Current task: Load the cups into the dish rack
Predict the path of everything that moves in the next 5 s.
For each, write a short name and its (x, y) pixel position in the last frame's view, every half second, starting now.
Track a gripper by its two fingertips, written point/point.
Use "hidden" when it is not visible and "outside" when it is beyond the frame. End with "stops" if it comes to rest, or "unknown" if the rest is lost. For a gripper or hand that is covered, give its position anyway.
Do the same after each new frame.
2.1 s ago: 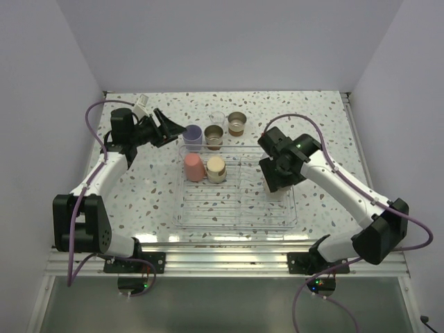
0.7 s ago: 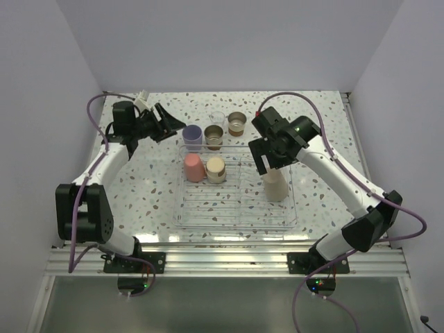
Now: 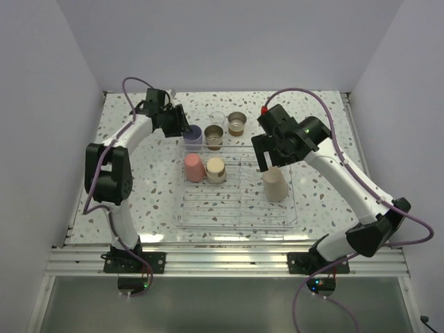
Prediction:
lavender cup: (193, 137) (193, 136) (181, 104) (184, 105) (183, 107) (184, 111) (187, 111) (215, 124) (265, 178) (280, 203) (279, 207)
cream and brown steel cup: (214, 137) (225, 135) stops
robot's left gripper: (182, 134)/(191, 131) (183, 136)/(183, 136) (168, 106)/(168, 106) (180, 111)/(180, 111) (177, 108)/(177, 108) (178, 109)/(178, 109) (178, 110)/(178, 110) (174, 119)/(182, 115) (166, 135)/(178, 130) stops
robot's right gripper: (266, 167)/(293, 159) (266, 167)/(294, 159) (237, 153)/(263, 148) (205, 117)/(218, 129) (198, 103)/(206, 115) (185, 108)/(194, 119) (185, 110)/(192, 118) (218, 112)/(232, 116) (274, 183)/(293, 179) (276, 204)/(295, 198) (279, 210)/(297, 203)

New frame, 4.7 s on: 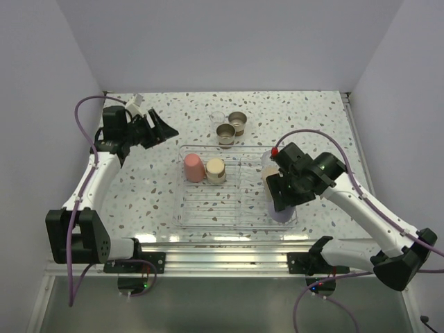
cream and brown steel cup: (225, 135) (225, 135) (225, 135) (225, 135) (225, 135) (225, 135) (225, 135) (225, 135) (225, 135) (221, 127) (215, 111)
robot's left gripper: (166, 138)/(177, 132) (166, 138)/(177, 132) (165, 139)/(177, 133) (165, 140)/(176, 134) (165, 140)/(176, 134) (166, 131)/(179, 126) (201, 112)/(214, 110) (211, 130)/(224, 130) (217, 135)/(218, 135) (217, 125)/(217, 125) (210, 113)/(210, 113)
robot's right gripper: (278, 209)/(296, 203) (275, 206)/(293, 200) (274, 208)/(292, 202) (274, 208)/(291, 202) (268, 211)/(293, 202) (260, 188)/(287, 178) (257, 160)/(284, 156) (267, 171)/(294, 168) (266, 171)/(294, 167) (261, 167)/(288, 164) (229, 114)/(246, 121)

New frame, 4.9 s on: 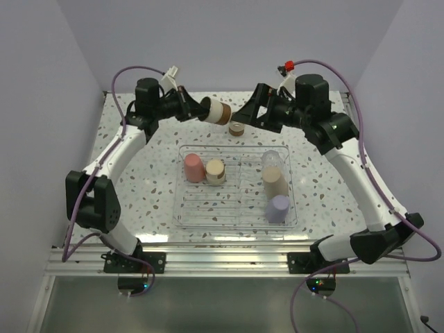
cream and brown steel cup: (216, 111) (212, 112) (209, 112) (209, 111) (214, 122) (229, 154) (229, 190) stops
robot's left gripper: (209, 111)/(209, 111) (209, 111)/(209, 111) (207, 110)/(207, 110) (209, 110)/(209, 109) (206, 122)/(211, 115) (165, 142)/(183, 132) (162, 145)/(180, 136) (161, 149)/(179, 140) stops
robot's right gripper: (232, 118)/(251, 123) (219, 106)/(231, 117) (213, 106)/(223, 116) (212, 106)/(219, 115) (216, 117)/(228, 123) (219, 165)/(236, 158) (224, 192)/(241, 182) (220, 192)/(236, 182) (223, 195)/(238, 184) (222, 198)/(241, 184) (216, 177)/(238, 162)

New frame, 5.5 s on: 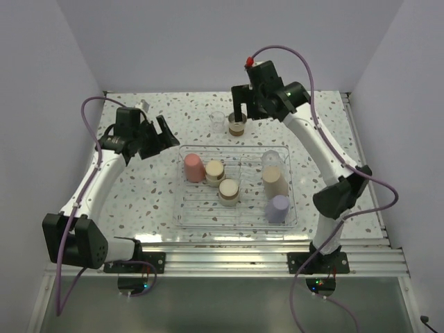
cream and brown steel cup: (237, 123) (237, 123) (237, 123) (236, 120) (235, 114) (233, 108) (230, 112) (224, 119) (219, 122) (210, 128) (197, 170)
robot's left gripper: (160, 151)/(178, 143) (167, 148)/(184, 140) (172, 149)/(188, 142) (171, 146)/(187, 139) (171, 137)/(188, 130) (194, 121)/(200, 116) (217, 123)/(217, 121) (218, 120)/(217, 118) (217, 121)/(217, 119) (196, 121)/(209, 120) (187, 164)/(204, 167)
robot's right gripper: (237, 118)/(263, 113) (237, 116)/(258, 117) (235, 119)/(252, 122) (243, 127)/(244, 127) (246, 111)/(247, 111) (238, 107)/(238, 108) (237, 111)/(238, 112) (224, 124)/(225, 125) (220, 124)/(225, 132) (245, 132)/(264, 136) (251, 139)/(271, 142)

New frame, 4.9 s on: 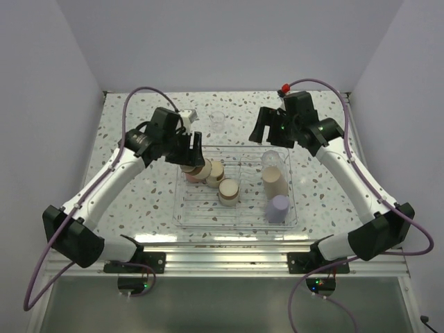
cream and brown steel cup: (196, 167) (201, 178) (200, 177) (202, 185) (200, 192) (194, 208) (193, 210) (193, 211) (195, 186) (198, 142) (212, 129)
cream and brown steel cup: (215, 173) (219, 169) (221, 165) stops
robot's left gripper: (187, 160)/(204, 163) (195, 177)/(212, 184) (195, 172)/(211, 179) (193, 183)/(209, 190) (192, 181)/(213, 191) (193, 170)/(213, 178) (195, 197)/(205, 202) (197, 214)/(205, 217) (207, 198)/(207, 198) (201, 144)/(202, 144) (213, 128)/(213, 128)
robot's right gripper: (251, 138)/(271, 142) (251, 140)/(272, 143) (253, 141)/(274, 144) (253, 141)/(274, 144) (253, 142)/(274, 145) (253, 143)/(274, 146) (253, 148)/(274, 151) (254, 151)/(274, 153) (254, 146)/(274, 148) (224, 120)/(237, 129) (217, 117)/(224, 129)

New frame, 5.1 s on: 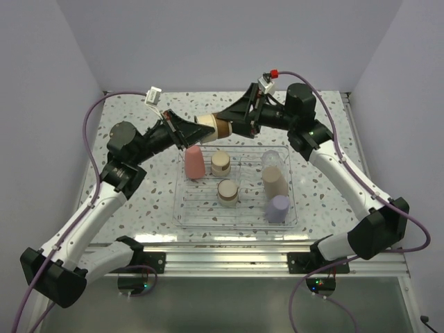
cream and brown steel cup: (214, 128) (216, 132) (217, 136) (215, 155) (206, 186) (206, 190) stops
robot's left gripper: (213, 127)/(214, 127) (214, 125)/(214, 125) (185, 139)/(204, 138) (162, 148)/(186, 144) (140, 144)/(165, 137) (137, 149)/(162, 142) (137, 149)/(162, 142) (138, 149)/(163, 142) (157, 142)/(179, 138) (191, 146)/(192, 146) (194, 150)/(194, 150)
robot's right gripper: (217, 116)/(224, 128) (218, 114)/(221, 124) (219, 126)/(227, 134) (212, 146)/(229, 143) (198, 181)/(214, 170) (197, 187)/(212, 176) (196, 188)/(210, 177) (194, 190)/(213, 175) (210, 152)/(236, 140) (258, 151)/(272, 147) (258, 155)/(270, 152)

